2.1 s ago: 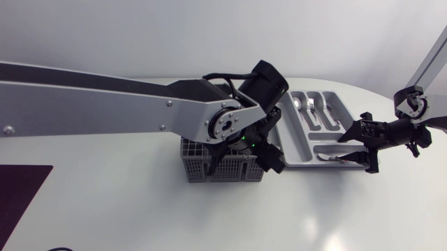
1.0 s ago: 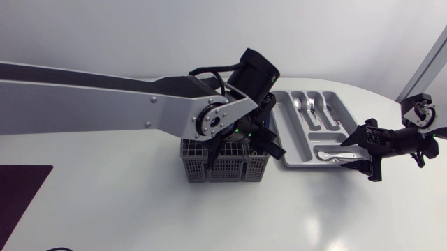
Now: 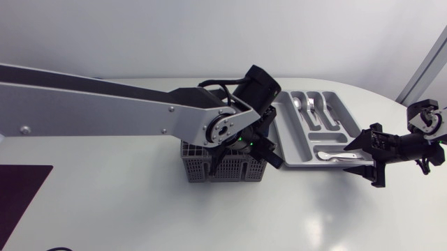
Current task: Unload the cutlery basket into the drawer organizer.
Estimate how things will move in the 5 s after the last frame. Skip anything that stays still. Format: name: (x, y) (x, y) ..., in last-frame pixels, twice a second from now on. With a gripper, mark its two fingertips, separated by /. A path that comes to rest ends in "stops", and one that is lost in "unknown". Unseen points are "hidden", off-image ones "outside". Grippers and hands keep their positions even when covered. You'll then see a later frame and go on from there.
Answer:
green plastic spoon: hidden hidden hidden hidden hidden (261, 125) (264, 113) (272, 109) (275, 131) (278, 144) (283, 149)
robot's left gripper: (254, 147)/(261, 152) (257, 147)/(259, 148) (262, 137)/(263, 137) (266, 142)/(267, 142) (270, 136)/(270, 137) (273, 117)/(274, 117) (273, 107)/(274, 108) (279, 106)/(280, 107) (278, 129)/(278, 130) (282, 145)/(282, 146) (282, 148)/(282, 149)
robot's right gripper: (343, 173)/(343, 152) (344, 172)/(344, 150) (344, 171)/(345, 150) (344, 173)/(345, 151) (344, 173)/(345, 151) (344, 155)/(348, 127) (327, 141)/(336, 109) (291, 135)/(307, 106) (286, 160)/(291, 127) (278, 160)/(279, 140) (274, 159)/(274, 152)

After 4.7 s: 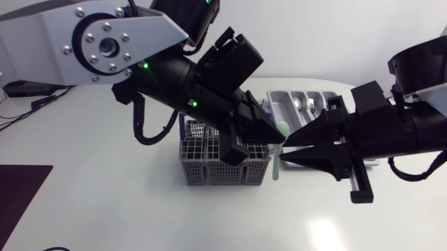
green plastic spoon: (279, 149) (286, 150) (293, 151) (337, 130) (352, 135) (348, 143) (343, 149) (337, 155) hidden hidden hidden
robot's left gripper: (281, 148)/(281, 149) (281, 150)/(281, 150) (269, 111)/(282, 135) (254, 100)/(278, 129) (253, 136)/(273, 166) (253, 139)/(274, 168) (251, 139)/(272, 168) (255, 139)/(275, 170) (258, 140)/(277, 172) (260, 147)/(273, 168) (262, 152)/(268, 161)
robot's right gripper: (277, 159)/(277, 146) (273, 158)/(273, 155) (280, 159)/(280, 158) (337, 131)/(337, 131) (351, 140)/(351, 140) (342, 147)/(342, 147) (339, 152)/(340, 148) (345, 151)/(354, 128) (351, 149)/(366, 123) stops

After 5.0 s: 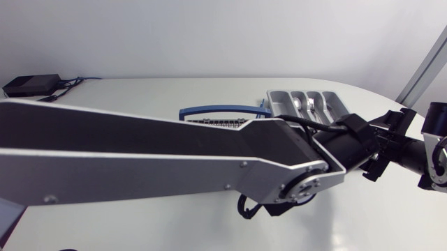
robot's left gripper: (262, 152)/(268, 161) (262, 156)/(265, 160) (262, 146)/(265, 149) (265, 144)/(273, 155) (261, 149)/(273, 170) (255, 141)/(267, 160) (258, 144)/(269, 161) (261, 148)/(269, 160) (267, 153)/(274, 162) (267, 155)/(272, 162) (266, 154)/(269, 159)

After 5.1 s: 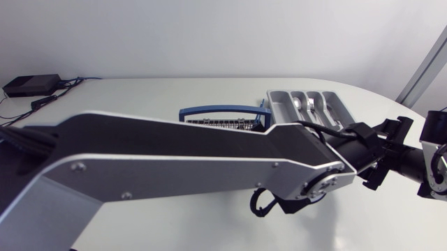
metal spoon: hidden hidden hidden hidden hidden (277, 119) (281, 121) (289, 124) (296, 127) stops
robot's left gripper: (266, 154)/(268, 158) (267, 153)/(268, 155) (268, 152)/(268, 152) (276, 137)/(276, 138) (278, 131)/(278, 132) (280, 104)/(280, 105) (265, 103)/(266, 103) (278, 106)/(279, 106) (284, 112)/(285, 112) (287, 114)/(288, 114) (287, 114)/(288, 114)
robot's right gripper: (352, 159)/(366, 133) (353, 160)/(367, 133) (353, 160)/(367, 133) (354, 160)/(369, 134) (356, 157)/(371, 130) (350, 152)/(373, 123) (326, 144)/(350, 118) (300, 134)/(323, 110) (289, 129)/(304, 114) (291, 124)/(298, 116) (290, 124)/(294, 120)

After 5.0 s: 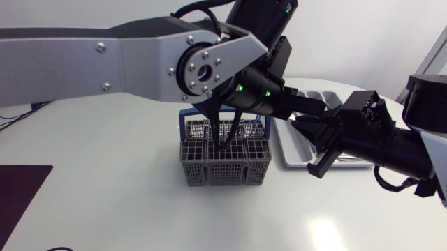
metal spoon: (298, 129) (298, 129) (296, 136) (342, 138) (346, 142) (343, 149) (338, 158) stops
blue chopstick: (256, 123) (256, 123) (256, 123) (256, 123) (256, 123) (256, 123) (256, 123) (256, 123) (256, 124) (257, 136) (263, 157)
blue chopstick: (254, 125) (254, 125) (254, 125) (254, 125) (254, 125) (254, 125) (254, 125) (254, 125) (254, 127) (254, 137) (256, 157)
robot's left gripper: (287, 114)/(288, 114) (286, 114)/(287, 114) (277, 107)/(298, 113) (225, 68)/(261, 76) (189, 97)/(219, 116) (171, 118)/(197, 143) (168, 128)/(193, 154) (165, 158)/(186, 187) (167, 176)/(185, 204) (160, 157)/(178, 178) (164, 133)/(181, 151)
robot's right gripper: (290, 124)/(294, 120) (291, 124)/(292, 123) (291, 134)/(291, 134) (333, 135)/(333, 135) (339, 140)/(339, 140) (338, 156)/(338, 156) (339, 159)/(338, 145) (309, 141)/(313, 120) (268, 120)/(277, 105) (256, 135)/(263, 118) (256, 138)/(264, 118)

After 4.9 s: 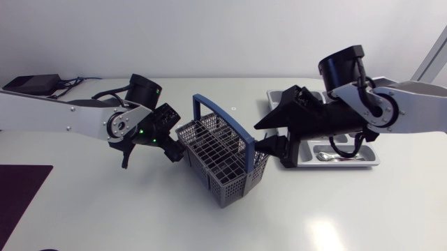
blue chopstick: (263, 157) (263, 157) (263, 157) (263, 157) (266, 152) (280, 128) (288, 118) (297, 109) (298, 111) (294, 122) (291, 132)
robot's left gripper: (165, 135)/(182, 153) (156, 124)/(175, 144) (160, 127)/(179, 150) (161, 124)/(181, 149) (160, 127)/(179, 151) (160, 126)/(179, 151) (159, 127)/(179, 152) (160, 129)/(180, 154) stops
robot's right gripper: (249, 148)/(256, 128) (283, 140)/(291, 121) (273, 155)/(278, 143) (266, 153)/(268, 148) (264, 150)/(264, 150) (288, 110)/(288, 110) (316, 83)/(316, 82) (305, 93)/(305, 92) (295, 107)/(295, 107) (289, 118)/(289, 118) (286, 118)/(288, 118)

